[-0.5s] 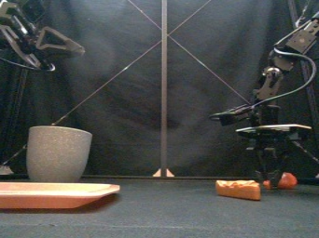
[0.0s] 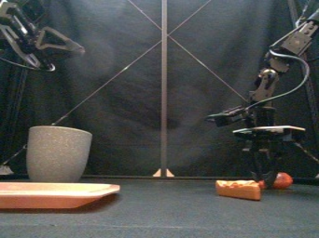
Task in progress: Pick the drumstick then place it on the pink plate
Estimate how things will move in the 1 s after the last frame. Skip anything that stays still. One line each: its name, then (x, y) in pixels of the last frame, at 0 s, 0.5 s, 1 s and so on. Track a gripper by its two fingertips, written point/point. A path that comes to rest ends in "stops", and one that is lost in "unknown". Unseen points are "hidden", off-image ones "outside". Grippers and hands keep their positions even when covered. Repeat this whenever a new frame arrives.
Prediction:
red toy drumstick: (278, 181) (241, 158) (153, 134)
right gripper: (268, 188)/(262, 185) (229, 162)/(224, 158) (133, 128)/(130, 124)

